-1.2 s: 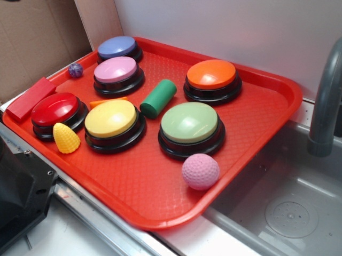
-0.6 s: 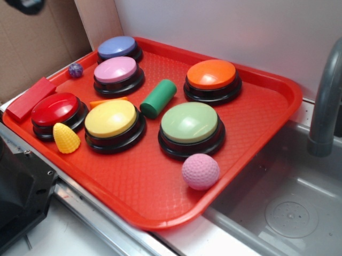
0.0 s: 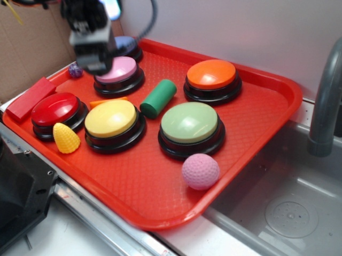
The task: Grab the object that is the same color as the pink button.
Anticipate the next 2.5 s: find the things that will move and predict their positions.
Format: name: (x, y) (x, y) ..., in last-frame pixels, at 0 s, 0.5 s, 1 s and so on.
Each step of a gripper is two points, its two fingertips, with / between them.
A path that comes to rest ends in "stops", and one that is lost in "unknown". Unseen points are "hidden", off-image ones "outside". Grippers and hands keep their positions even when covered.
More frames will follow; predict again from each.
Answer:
pink dimpled ball: (200, 172) (200, 172) (200, 172) (200, 173) (201, 171) (182, 122)
robot's right gripper: (122, 28)/(113, 70) (174, 88)/(140, 126) (213, 134)/(175, 168) (229, 172)/(189, 204) (227, 183)/(196, 208) (209, 135)/(189, 160)

